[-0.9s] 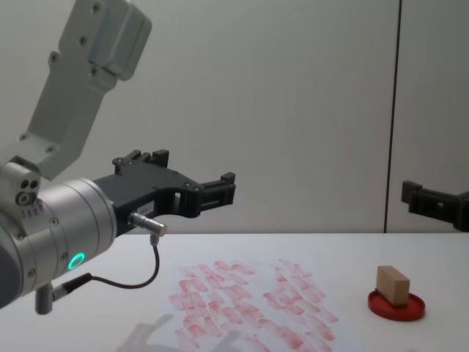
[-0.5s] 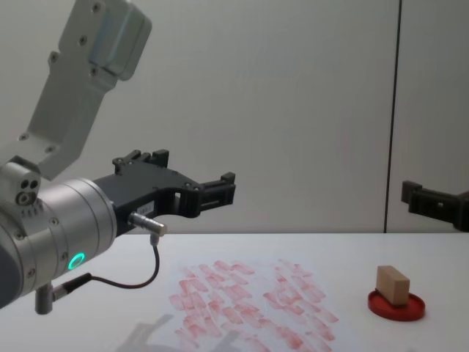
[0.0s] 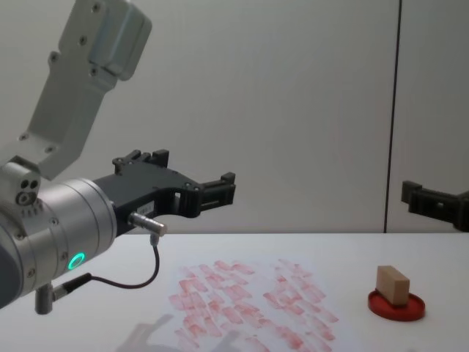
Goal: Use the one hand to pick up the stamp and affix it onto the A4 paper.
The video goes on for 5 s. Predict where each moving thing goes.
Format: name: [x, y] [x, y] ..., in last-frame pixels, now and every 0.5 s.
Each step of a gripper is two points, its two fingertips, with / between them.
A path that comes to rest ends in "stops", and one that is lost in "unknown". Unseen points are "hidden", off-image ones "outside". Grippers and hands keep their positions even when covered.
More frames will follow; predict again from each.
wooden block stamp: [393, 285] [393, 285] [393, 285] [393, 285] [393, 285] [393, 285] [395, 287] [398, 281] [387, 239] [375, 197] [312, 219]
right gripper: [407, 191]/[468, 198] [408, 191]/[468, 197] [409, 211]/[466, 210] [401, 240]/[456, 238] [387, 263]/[441, 259] [380, 279]/[426, 276] [386, 286]/[413, 282] [388, 280]/[406, 276] [377, 238]/[394, 235] [366, 196]/[383, 194] [305, 218]/[321, 215]

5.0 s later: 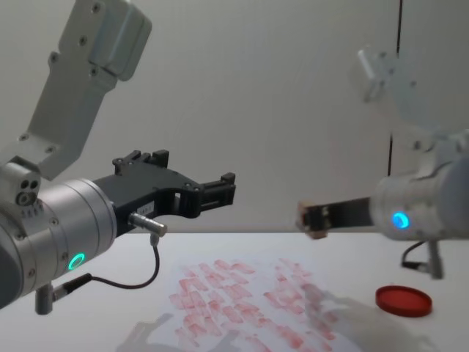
wooden block stamp: [312, 219] [278, 252] [266, 272] [260, 279] [266, 257] [279, 218] [292, 178] [348, 198] [394, 228] [407, 264] [408, 288]
right gripper: [305, 218]/[321, 215] [270, 252]/[287, 248] [258, 270]/[274, 266] [252, 277]/[268, 273] [258, 256]/[274, 251] [271, 217]/[287, 213] [284, 179]/[299, 175] [340, 197]/[356, 194] [385, 228]/[402, 225] [399, 264]/[415, 260] [388, 274]/[434, 270]

